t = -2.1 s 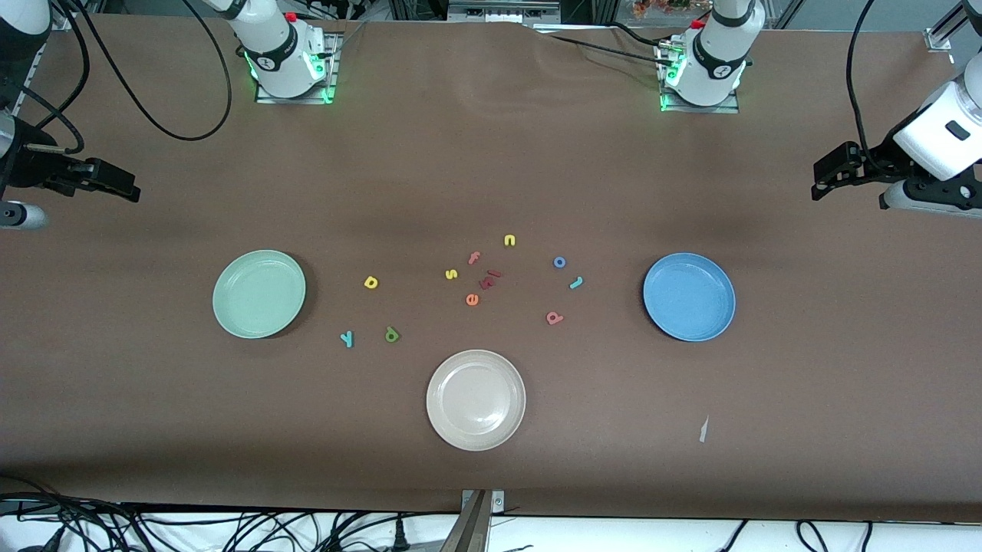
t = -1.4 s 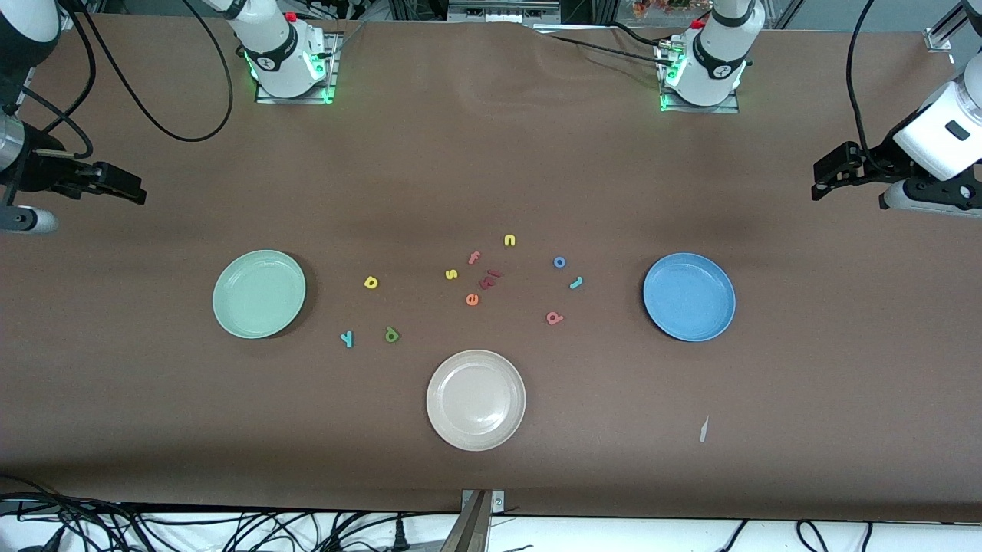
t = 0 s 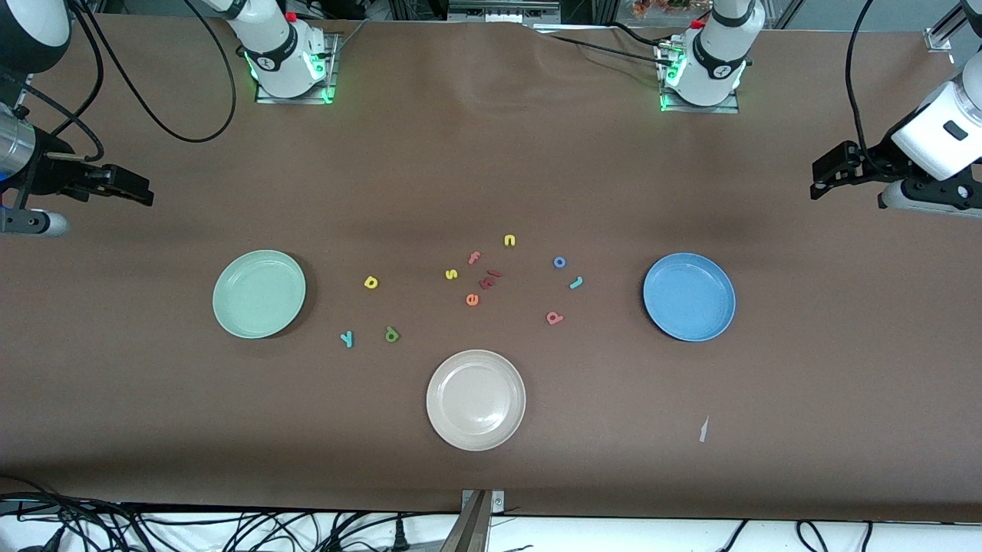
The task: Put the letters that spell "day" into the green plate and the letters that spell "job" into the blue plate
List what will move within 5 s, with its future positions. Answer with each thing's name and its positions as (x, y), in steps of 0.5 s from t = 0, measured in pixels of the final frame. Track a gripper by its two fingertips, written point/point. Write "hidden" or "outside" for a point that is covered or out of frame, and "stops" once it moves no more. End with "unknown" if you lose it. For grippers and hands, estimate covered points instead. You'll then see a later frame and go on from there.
robot's right gripper: (91, 196)/(149, 200) (92, 197)/(150, 201) (92, 197)/(149, 201) (92, 197)/(150, 201) (92, 197)/(150, 201) (92, 197)/(149, 201) (90, 197)/(148, 201) (90, 197)/(148, 201) (90, 197)/(148, 202) (91, 201)/(148, 206) (116, 217)/(171, 222)

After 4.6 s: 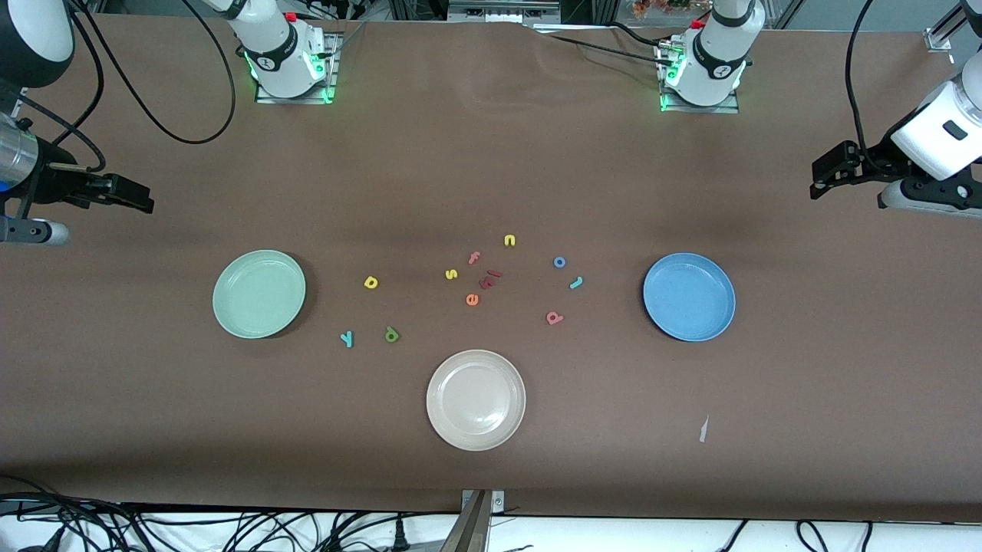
robot's left gripper: (813, 193)/(874, 201) (811, 193)/(873, 201) (769, 197)/(828, 210) (647, 231)/(693, 251) (566, 243)/(604, 266) (559, 256)/(593, 278) (560, 259)/(591, 281) (566, 273)/(588, 293) (577, 286)/(582, 291) (613, 289)/(618, 294) (695, 297)/(699, 303)
robot's right gripper: (92, 204)/(149, 208) (128, 221)/(182, 227) (191, 242)/(242, 251) (269, 254)/(314, 270) (309, 253)/(350, 273) (335, 245)/(370, 268) (341, 243)/(373, 264) (342, 249)/(374, 268) (353, 262)/(385, 280) (351, 268)/(383, 285) (355, 272)/(380, 285)

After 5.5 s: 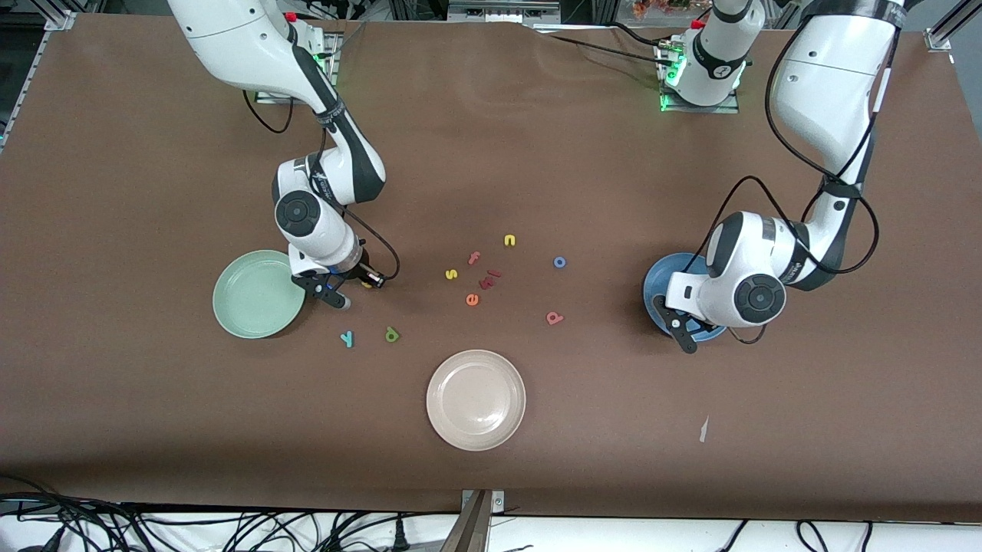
yellow letter d: (371, 282) hidden hidden (275, 285) hidden hidden hidden hidden hidden hidden hidden
robot's left gripper: (678, 298)/(682, 304) (668, 289)/(683, 310) (623, 269)/(658, 292) (567, 256)/(607, 262) (545, 259)/(579, 256) (548, 268)/(577, 263) (544, 265)/(573, 260) (550, 261)/(561, 259) (560, 263)/(571, 261) (641, 282)/(653, 285) (677, 283)/(689, 288)
robot's right gripper: (365, 278)/(375, 284) (366, 278)/(376, 283) (316, 278)/(328, 280) (267, 277)/(279, 275) (253, 282)/(285, 274) (277, 299)/(318, 284) (305, 323)/(344, 305) (314, 335)/(352, 317) (319, 343)/(356, 325) (329, 341)/(363, 325) (335, 341)/(354, 333)

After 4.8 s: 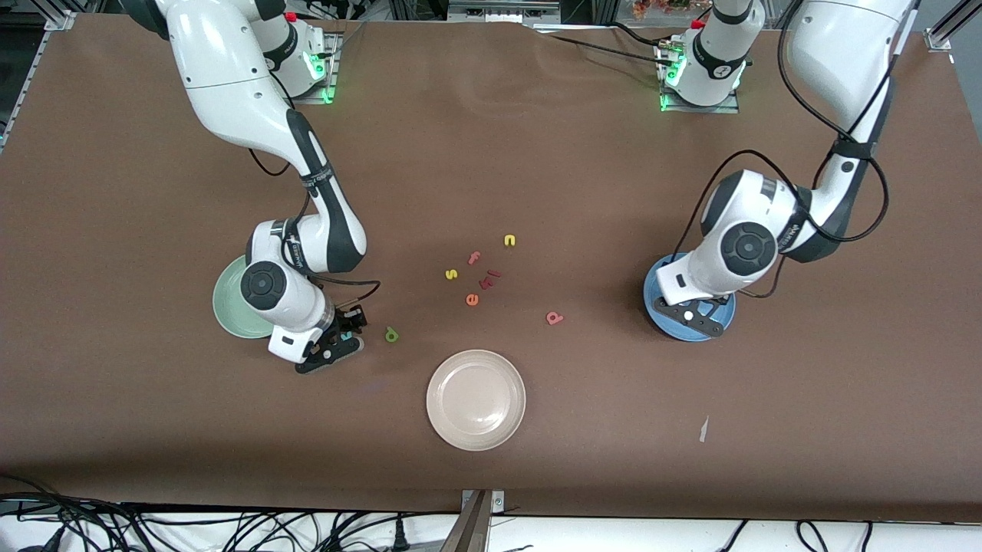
teal letter y: hidden hidden hidden (331, 331) hidden hidden (276, 299) hidden hidden (276, 299) (276, 299)
pink-red letter b: (554, 317) (554, 317) (554, 317) (554, 317) hidden hidden hidden hidden hidden hidden (689, 302)
robot's left gripper: (674, 287)/(685, 292) (673, 278)/(695, 289) (638, 282)/(676, 305) (580, 283)/(612, 310) (556, 303)/(586, 330) (546, 306)/(567, 326) (554, 317)/(562, 325) (589, 330)/(599, 337) (678, 317)/(688, 324) (687, 293)/(696, 299) (687, 294)/(715, 315)
robot's right gripper: (332, 341)/(358, 330) (338, 341)/(355, 333) (343, 340)/(354, 335) (334, 332)/(344, 327) (290, 310)/(301, 305) (269, 294)/(279, 291) (254, 297)/(287, 286) (304, 307)/(345, 297) (353, 324)/(393, 316) (361, 337)/(400, 324) (370, 339)/(408, 325)

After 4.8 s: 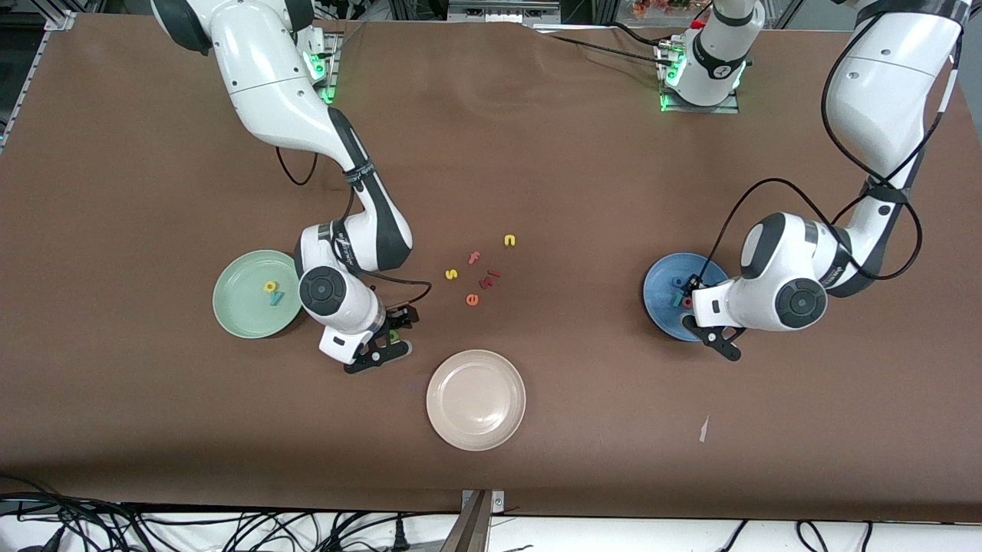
green letter a: (391, 334) (391, 334) (393, 336) (394, 336) (394, 336) (360, 326) (321, 314) (282, 302) stops
robot's left gripper: (685, 291)/(707, 307) (706, 289)/(747, 315) (722, 262)/(775, 282) (791, 254)/(853, 266) (769, 196)/(831, 201) (793, 196)/(853, 198) (801, 191)/(862, 193) (814, 199)/(875, 199) stops
robot's right gripper: (369, 339)/(407, 325) (372, 338)/(406, 325) (379, 337)/(399, 329) (384, 337)/(397, 331) (385, 337)/(396, 332) (372, 338)/(383, 334) (294, 318)/(305, 314) (270, 299)/(281, 296) (256, 300)/(288, 291) (255, 298)/(298, 291) (253, 289)/(297, 286)

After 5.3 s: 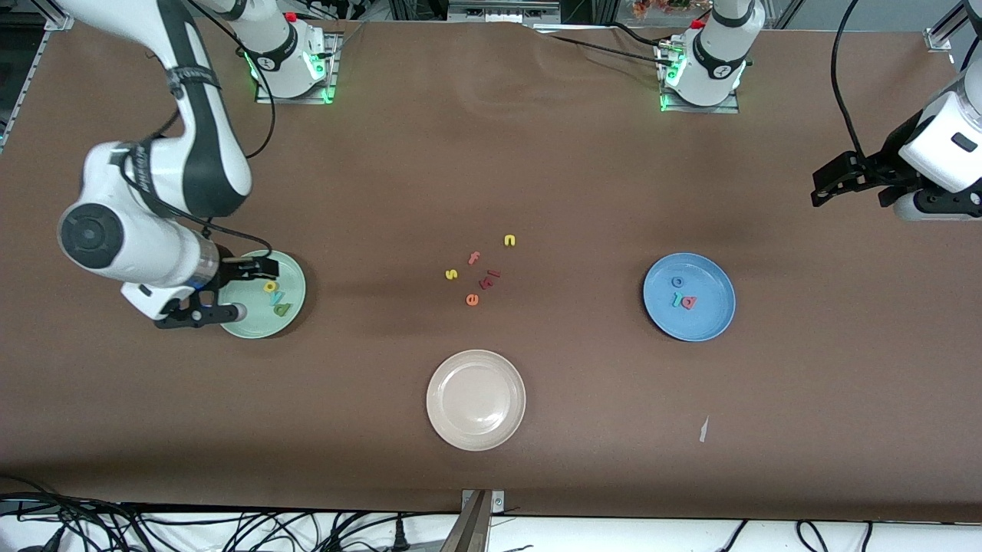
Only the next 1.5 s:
robot's right gripper: (224, 281)/(272, 276) (158, 229)/(211, 225) (104, 180)/(163, 178) (86, 176)/(145, 177)

